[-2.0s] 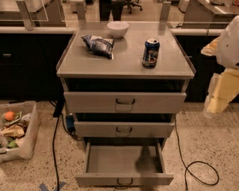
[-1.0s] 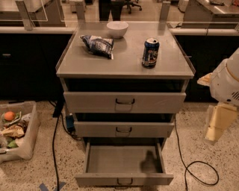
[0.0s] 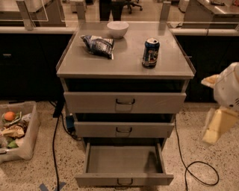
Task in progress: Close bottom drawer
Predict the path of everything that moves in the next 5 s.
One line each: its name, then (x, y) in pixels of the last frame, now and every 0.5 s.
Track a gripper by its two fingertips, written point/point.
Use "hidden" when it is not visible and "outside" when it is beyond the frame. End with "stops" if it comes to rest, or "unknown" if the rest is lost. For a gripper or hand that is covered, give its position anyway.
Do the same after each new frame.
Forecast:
robot gripper with yellow fingers: (202, 82)/(207, 144) (194, 112)/(191, 169) (187, 141)/(181, 190) (184, 148)/(179, 184) (180, 156)/(177, 178) (180, 159)/(176, 175) (179, 163)/(175, 171) (174, 176)/(170, 182) outside outside outside

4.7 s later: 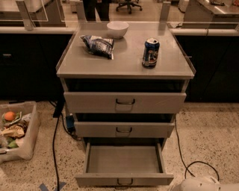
grey bottom drawer: (124, 164) (124, 164) (124, 164) (124, 164) (124, 164) (124, 164) (124, 164) (124, 163) (124, 161) (124, 158) (124, 157)
robot gripper with yellow fingers: outside outside outside (143, 190)/(141, 190) (140, 189)/(138, 190) (138, 188)/(135, 190) (134, 184)/(132, 187) (133, 180)/(131, 183) (133, 176)/(131, 179) (133, 173)/(131, 176) (134, 171)/(132, 174)

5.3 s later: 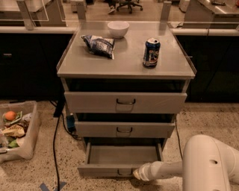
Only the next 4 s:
grey bottom drawer: (124, 157) (124, 155) (124, 151) (124, 151) (124, 149) (124, 145) (124, 144) (124, 142) (124, 140)
robot gripper with yellow fingers: (135, 170)/(133, 173) (134, 168)/(132, 170) (134, 165)/(132, 167) (133, 163)/(131, 165) (133, 161)/(131, 164) (133, 158)/(131, 161) (132, 156)/(131, 159) (129, 153)/(128, 155) (127, 151)/(126, 154)

